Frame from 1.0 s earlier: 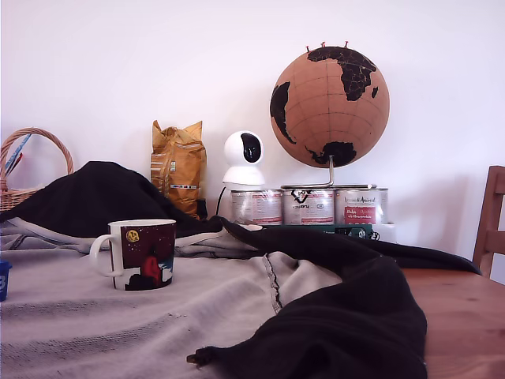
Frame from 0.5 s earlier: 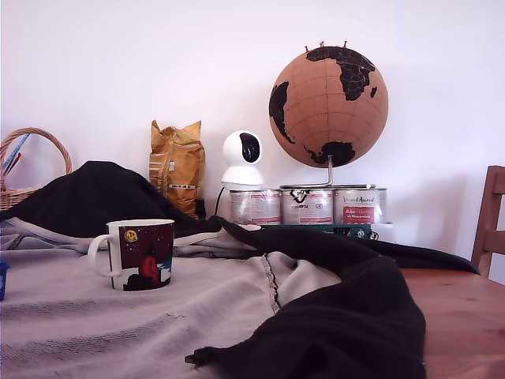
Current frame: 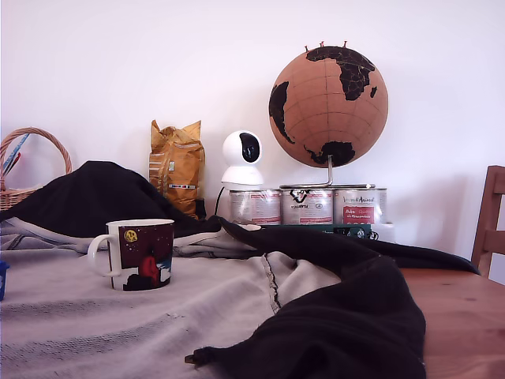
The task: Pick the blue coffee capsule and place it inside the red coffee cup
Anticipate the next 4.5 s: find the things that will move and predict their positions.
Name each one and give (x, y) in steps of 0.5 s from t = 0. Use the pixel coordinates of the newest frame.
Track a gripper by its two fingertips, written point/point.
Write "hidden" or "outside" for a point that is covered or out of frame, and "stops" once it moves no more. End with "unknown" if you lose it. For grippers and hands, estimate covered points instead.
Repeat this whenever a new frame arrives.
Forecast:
blue coffee capsule: (1, 281) (1, 281) (1, 281) (1, 281) (12, 255) (58, 209) (134, 189) hidden hidden hidden
gripper: outside outside outside/(8, 264) outside/(24, 291) outside/(21, 270) (74, 195)/(88, 190) (139, 194)/(153, 189) (136, 215)/(157, 208) (131, 209)/(155, 201) (102, 150)/(108, 150)

